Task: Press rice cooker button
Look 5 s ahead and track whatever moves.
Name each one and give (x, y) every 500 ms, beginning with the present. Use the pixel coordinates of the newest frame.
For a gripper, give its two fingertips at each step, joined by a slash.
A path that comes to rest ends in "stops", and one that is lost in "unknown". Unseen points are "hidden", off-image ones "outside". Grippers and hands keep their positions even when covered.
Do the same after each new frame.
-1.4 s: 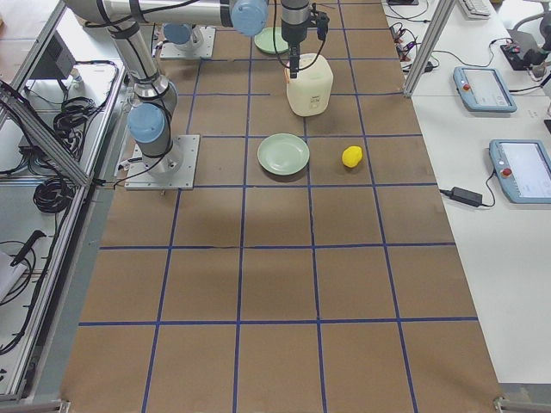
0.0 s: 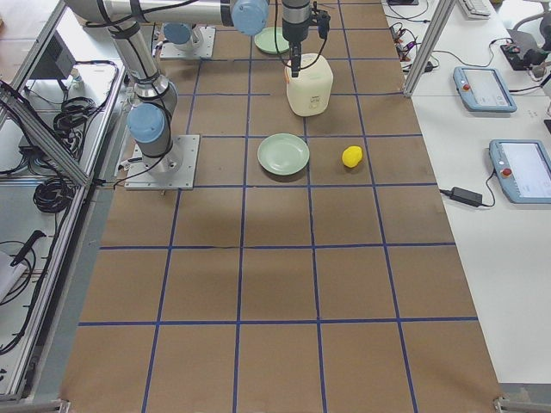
black robot gripper: (294, 77)/(295, 77) (303, 74)/(305, 74) (313, 72)/(314, 72) (321, 70)/(322, 70) (322, 69)/(323, 69) (322, 70)/(323, 70) (320, 71)/(322, 71) (318, 73)/(320, 73) stops

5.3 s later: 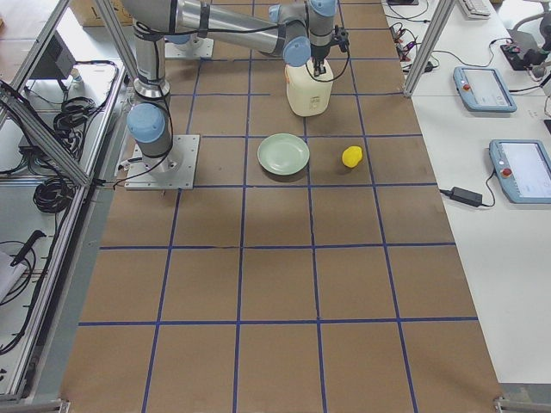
cream rice cooker: (309, 85) (309, 85) (309, 85) (309, 83) (309, 76) (308, 71) stops
black robot gripper: (316, 76)/(318, 76) (317, 75)/(319, 75) (318, 74)/(319, 74) (317, 68)/(319, 68) (314, 67)/(315, 67) (312, 65)/(314, 65) (313, 61)/(315, 61) (314, 58)/(316, 58) (310, 60)/(311, 60) (305, 62)/(307, 62) (301, 64)/(302, 64)

